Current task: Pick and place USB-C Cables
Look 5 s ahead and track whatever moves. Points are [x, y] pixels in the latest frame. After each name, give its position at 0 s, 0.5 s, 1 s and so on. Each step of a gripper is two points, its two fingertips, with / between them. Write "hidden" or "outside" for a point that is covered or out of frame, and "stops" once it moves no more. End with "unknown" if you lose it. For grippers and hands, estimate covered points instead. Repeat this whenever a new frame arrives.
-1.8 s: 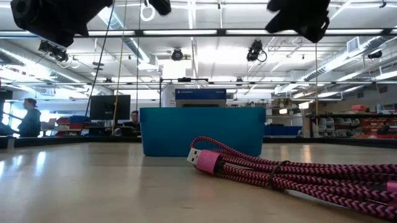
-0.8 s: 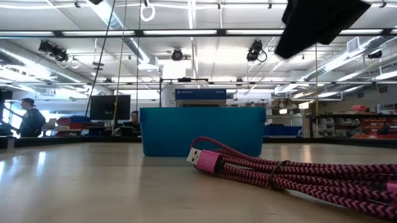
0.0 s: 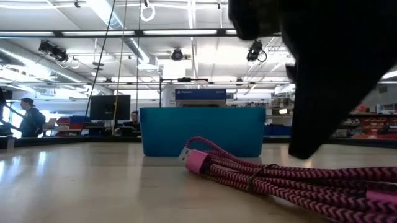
pink braided USB cable: [299, 182] [299, 182] [299, 182] [299, 182] [299, 182] [295, 155] [292, 127] [253, 53] [207, 50] [194, 87] hidden
robot's right gripper: [299, 159]/[300, 159] [259, 139]/[268, 146] [232, 136]/[245, 144] [204, 134]/[217, 139] [197, 133]/[207, 136] [193, 168]/[199, 168] [186, 113]/[186, 113] [180, 36]/[180, 37] [183, 41]/[184, 42] [169, 85]/[170, 85] [188, 107]/[189, 108]

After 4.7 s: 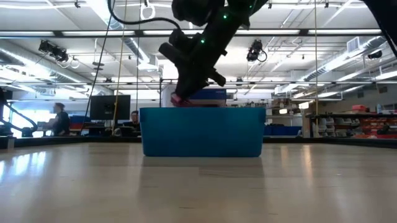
robot's left gripper: outside outside outside outside outside outside outside [32, 46]/[37, 34] outside outside outside
robot's right gripper: [176, 99]/[177, 99] [193, 110]/[195, 111] [193, 111]/[200, 112] [214, 73]/[219, 77] [244, 31]/[246, 40] [250, 8]/[251, 19] [264, 89]/[263, 88] [244, 75]/[242, 73] [247, 73]/[244, 72] [251, 69]/[248, 69] [254, 66]/[250, 67]

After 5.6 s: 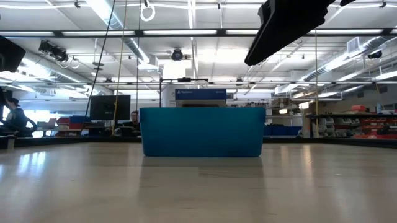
white coiled USB cable: hidden hidden hidden [156, 64] [172, 74] [199, 90] hidden hidden hidden hidden hidden
robot's left gripper: outside outside [14, 148]/[16, 149] [124, 85]/[125, 85] [186, 72]/[187, 71] [212, 82]/[214, 81] [223, 114]/[225, 113] [226, 112]/[237, 104] [217, 58]/[225, 48] [208, 31]/[215, 21] [210, 29]/[214, 21]
robot's right gripper: [253, 66]/[249, 67] [253, 66]/[249, 67] [255, 39]/[250, 43] outside [293, 6]/[289, 11] [295, 9]/[292, 14] [295, 7]/[292, 13] [295, 7]/[292, 13] [296, 24]/[293, 27] [296, 58]/[294, 58] [279, 53]/[278, 57]

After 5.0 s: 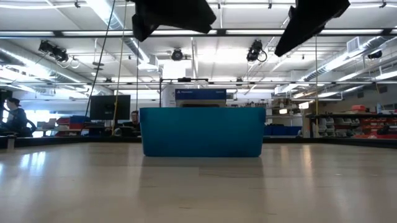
robot's left gripper: [210, 29]/[214, 21] [233, 30]/[234, 26] [241, 10]/[241, 9] [235, 12]/[235, 12] outside outside outside [167, 38]/[167, 38] [168, 38]/[167, 38] [136, 49]/[136, 49] [129, 43]/[129, 43]
robot's right gripper: [279, 53]/[278, 57] [284, 64]/[279, 68] [291, 61]/[284, 65] [290, 43]/[280, 51] [342, 61]/[327, 68] [363, 50]/[348, 54] [341, 54]/[334, 57] [285, 61]/[282, 68] [257, 81]/[250, 80] [257, 105]/[245, 103] [252, 121]/[239, 119]

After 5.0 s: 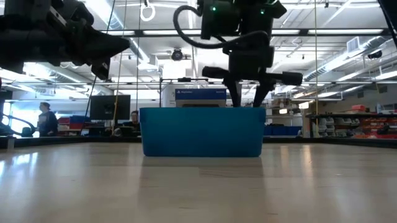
blue plastic bin: [202, 132] [214, 132] [226, 132] [225, 132] [225, 132] [223, 130] [220, 127] [218, 124] [214, 128] [212, 132] [212, 132]
robot's right gripper: [252, 121]/[239, 119] [256, 127]/[246, 126] [254, 125]/[253, 125] [260, 108]/[243, 106] [269, 121]/[254, 119] [259, 128]/[255, 127] [228, 108]/[228, 108] [210, 105]/[210, 105] [204, 125]/[204, 125] stops

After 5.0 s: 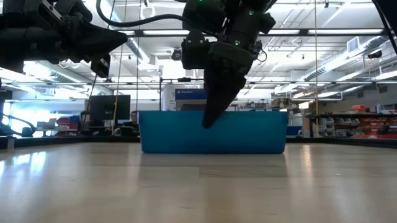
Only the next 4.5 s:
robot's left gripper: [127, 37]/[127, 36] [127, 37]/[127, 36] [127, 40]/[127, 39] [127, 42]/[126, 42] [127, 46]/[126, 45] [118, 51]/[118, 51] [110, 53]/[109, 53] [102, 49]/[102, 49] [96, 54]/[96, 54] [97, 48]/[96, 47]
robot's right gripper: [206, 125]/[206, 125] [200, 120]/[200, 123] [201, 60]/[201, 68] [258, 69]/[258, 70] [271, 64]/[271, 64] [291, 61]/[291, 61] [306, 52]/[306, 52] [317, 29]/[317, 29] [317, 50]/[317, 50] [315, 49]/[315, 49]

